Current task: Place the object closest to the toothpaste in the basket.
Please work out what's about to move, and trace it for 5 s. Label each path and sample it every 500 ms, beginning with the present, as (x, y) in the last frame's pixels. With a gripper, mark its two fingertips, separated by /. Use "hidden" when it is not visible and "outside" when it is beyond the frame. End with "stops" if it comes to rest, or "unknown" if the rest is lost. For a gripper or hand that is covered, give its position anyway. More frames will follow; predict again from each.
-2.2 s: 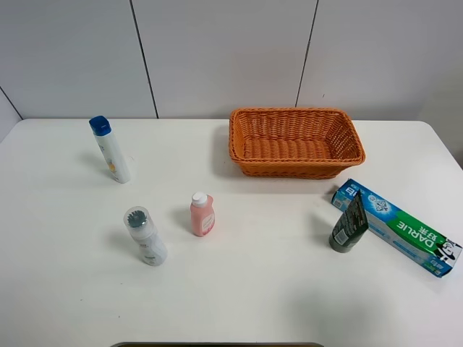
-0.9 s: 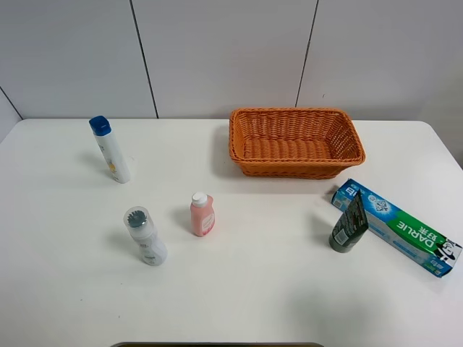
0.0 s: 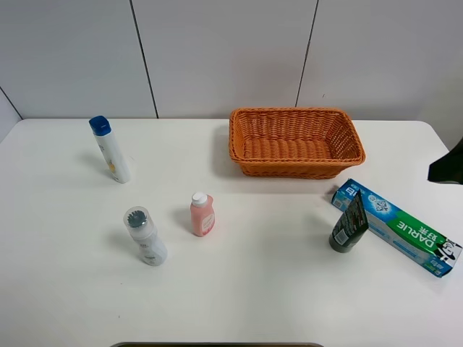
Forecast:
dark green facial cleanser tube: (349, 226) (349, 226) (349, 226) (349, 226) (349, 226) (349, 226) (351, 226) (352, 226) (352, 226) (358, 209) (370, 175)
black robot gripper: (429, 179)/(462, 194) (373, 192)/(441, 205) (339, 201)/(400, 207) (332, 219)/(388, 222) (332, 224)/(383, 226) (332, 228)/(377, 231) (340, 228)/(368, 231) (345, 226)/(363, 230) (345, 226)/(363, 230) (350, 208)/(368, 214) (365, 172)/(382, 182)

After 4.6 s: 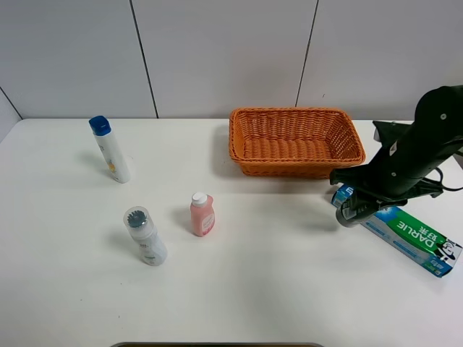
dark green facial cleanser tube: (359, 207) (372, 170) (377, 136) (355, 108) (326, 100) (304, 116) (298, 133) (297, 139) (298, 141) stops
black robot gripper: (351, 205)/(369, 212) (367, 168)/(383, 178) (374, 133)/(388, 145) (349, 104)/(362, 116) (318, 96)/(331, 106) (295, 115)/(309, 121) (289, 134)/(303, 139) (288, 140)/(302, 145) (283, 140)/(309, 144) (275, 140)/(319, 142) (280, 126)/(326, 126)

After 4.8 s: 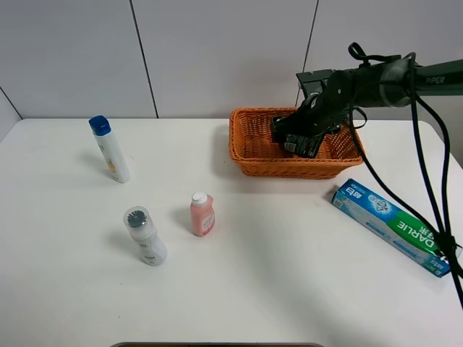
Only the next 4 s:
black robot gripper: (275, 140)/(319, 141) (289, 98)/(340, 96) (328, 59)/(383, 53) (416, 31)/(462, 25) outside outside outside outside outside

